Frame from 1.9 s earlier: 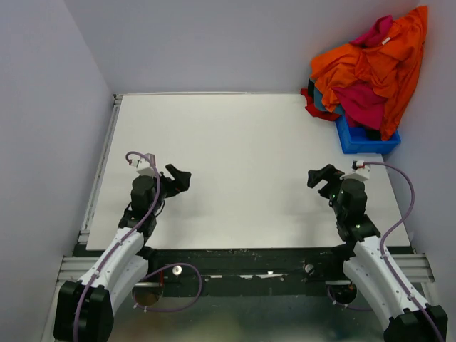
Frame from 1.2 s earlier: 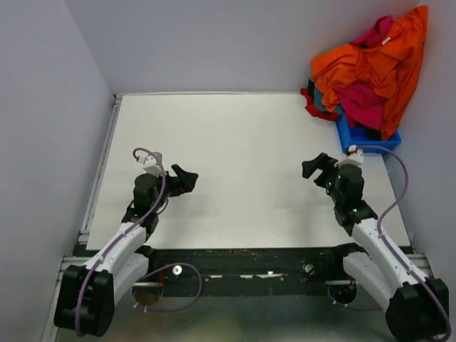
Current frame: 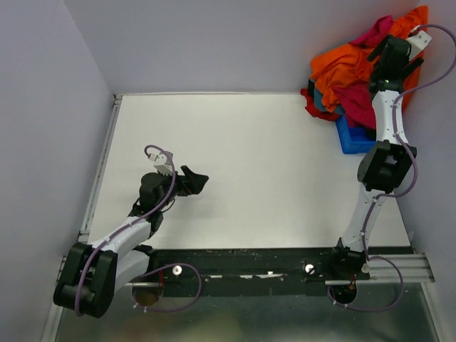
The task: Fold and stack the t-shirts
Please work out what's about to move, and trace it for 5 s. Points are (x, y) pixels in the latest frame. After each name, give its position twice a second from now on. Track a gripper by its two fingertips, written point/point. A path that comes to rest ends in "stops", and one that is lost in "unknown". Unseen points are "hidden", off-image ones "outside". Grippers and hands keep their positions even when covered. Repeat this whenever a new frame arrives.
orange t-shirt: (395, 68) (394, 68) (366, 96) (322, 130) (281, 162) (281, 162) (281, 162) (281, 161) (281, 160) (280, 158) (274, 156)
magenta t-shirt: (375, 34) (372, 41) (375, 50) (378, 58) (380, 66) stops
robot's left gripper: (192, 176)/(208, 176) (194, 177)/(209, 177) (197, 176)/(211, 178) (197, 176)/(212, 178) (203, 179)/(217, 181) (221, 172)/(236, 173) (223, 173)/(238, 173) (229, 170)/(233, 170) (216, 167)/(221, 167) (226, 163)/(236, 162) (210, 163)/(210, 163)
robot's right gripper: (381, 54)/(400, 68) (393, 77)/(393, 77) (378, 56)/(378, 56) (307, 57)/(326, 58) (297, 148)/(315, 151) (280, 165)/(295, 166) (273, 169)/(284, 169) (289, 165)/(289, 165) (325, 160)/(325, 160) (320, 159)/(320, 159) (330, 133)/(330, 133)

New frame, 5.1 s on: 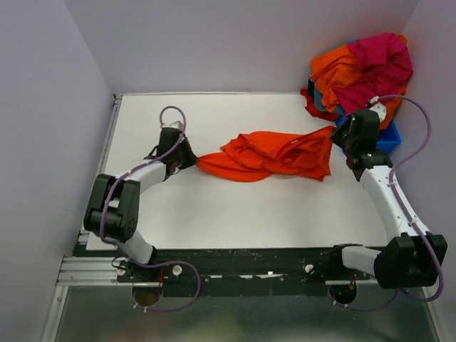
orange t-shirt: (274, 155) (245, 160) (246, 162) (249, 160) (256, 154) (267, 148) (264, 153) (244, 172) (244, 172) (244, 172) (239, 167)
robot's left gripper: (200, 160)/(200, 160) (167, 145)/(167, 145) (172, 173)/(172, 173) (173, 177)/(173, 177) (172, 171)/(172, 171) (155, 160)/(155, 160) (141, 135)/(141, 135) (162, 154)/(162, 154) (160, 153)/(160, 153) (158, 152)/(158, 152) (159, 156)/(159, 156)
robot's right gripper: (335, 130)/(335, 130) (318, 148)/(334, 159) (283, 155)/(297, 157) (271, 160)/(274, 160) (288, 112)/(288, 112) (315, 129)/(315, 129) (337, 64)/(344, 66) (297, 158)/(313, 163) (275, 202)/(288, 204) (263, 234)/(276, 235) (271, 221)/(271, 221)

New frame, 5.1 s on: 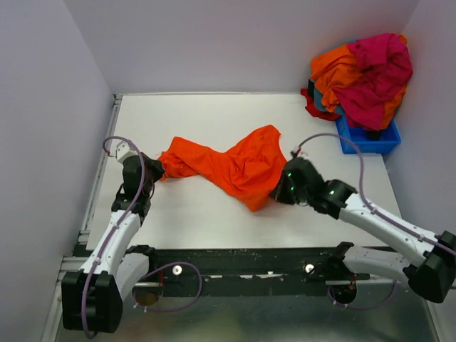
orange t-shirt: (237, 165) (247, 156) (248, 168) (248, 168) (248, 168) (246, 151) (244, 99) (262, 136) (239, 145) (239, 62) (242, 133)
robot's left gripper: (160, 161)/(160, 161) (160, 183)/(167, 178) (173, 167)/(182, 161) (199, 161)/(208, 157) (208, 165)/(208, 165) (190, 119)/(190, 119) (136, 51)/(136, 51) (76, 56)/(76, 56) (147, 86)/(147, 86) (139, 53)/(139, 53) (160, 150)/(160, 150)
robot's right gripper: (271, 194)/(271, 194) (326, 116)/(326, 116) (315, 171)/(315, 171) (312, 173)/(312, 173) (312, 173)/(312, 173) (305, 136)/(305, 136) (337, 60)/(337, 60) (401, 77)/(401, 77) (316, 61)/(316, 61) (338, 34)/(338, 34) (306, 158)/(306, 158)

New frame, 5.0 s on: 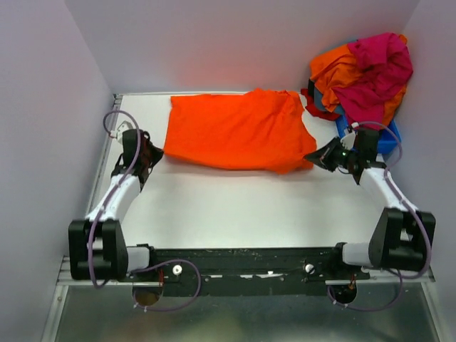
orange t-shirt: (242, 131) (244, 157) (244, 155) (244, 152) (243, 151) (243, 150) (243, 149) (243, 149) (243, 149) (243, 149) (242, 143)
robot's left gripper: (160, 150)/(160, 150) (158, 183)/(158, 183) (158, 177)/(158, 177) (158, 168)/(158, 168) (159, 162)/(159, 162) (161, 160)/(161, 160) (155, 161)/(165, 149) (159, 189)/(165, 180) (161, 193)/(166, 184) (161, 188)/(165, 180) (163, 180)/(163, 180)
robot's right gripper: (306, 157)/(306, 157) (311, 186)/(311, 186) (309, 173)/(309, 173) (302, 154)/(302, 154) (300, 146)/(300, 146) (300, 141)/(300, 141) (298, 146)/(308, 151) (303, 183)/(309, 189) (308, 179)/(311, 184) (314, 177)/(314, 177) (314, 175)/(314, 175)

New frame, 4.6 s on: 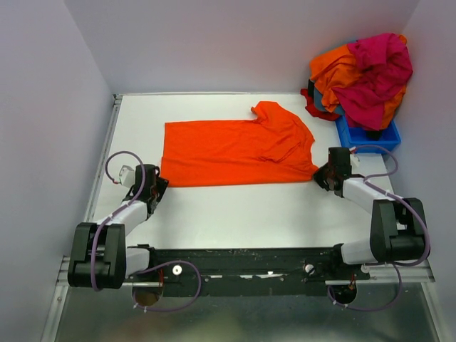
orange t-shirt: (243, 149) (242, 141) (242, 140) (241, 162) stops
robot's left gripper: (161, 188)/(165, 180) (163, 180)/(163, 180) (153, 158)/(153, 158) (156, 197)/(156, 197) (144, 203)/(155, 187) (148, 163)/(162, 153) (152, 144)/(165, 136) (153, 142)/(165, 134) (153, 144)/(165, 136) (154, 149)/(167, 140) (155, 174)/(165, 165)
robot's right gripper: (314, 177)/(314, 177) (314, 175)/(314, 175) (324, 134)/(324, 134) (315, 194)/(315, 194) (316, 181)/(326, 191) (305, 136)/(314, 140) (284, 108)/(292, 110) (269, 106)/(277, 108) (264, 112)/(271, 116) (272, 111)/(280, 115) (302, 162)/(308, 165)

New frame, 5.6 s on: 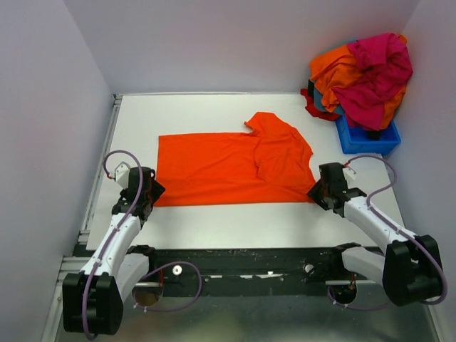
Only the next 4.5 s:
orange t-shirt: (241, 165) (241, 165) (241, 165) (241, 165) (244, 166) (248, 167) stops
robot's left gripper: (149, 196)/(158, 186) (148, 197)/(158, 187) (149, 199)/(158, 189) (149, 200)/(158, 190) (150, 200)/(158, 191) (151, 200)/(159, 192) (158, 166)/(171, 156) (163, 141)/(177, 134) (166, 143)/(179, 138) (166, 145)/(180, 140)
robot's right gripper: (311, 194)/(317, 200) (320, 201)/(320, 201) (325, 197)/(331, 205) (321, 201)/(325, 205) (329, 197)/(329, 197) (334, 197)/(341, 206) (324, 141)/(334, 146) (297, 116)/(306, 117) (282, 114)/(294, 113) (281, 120)/(293, 118)

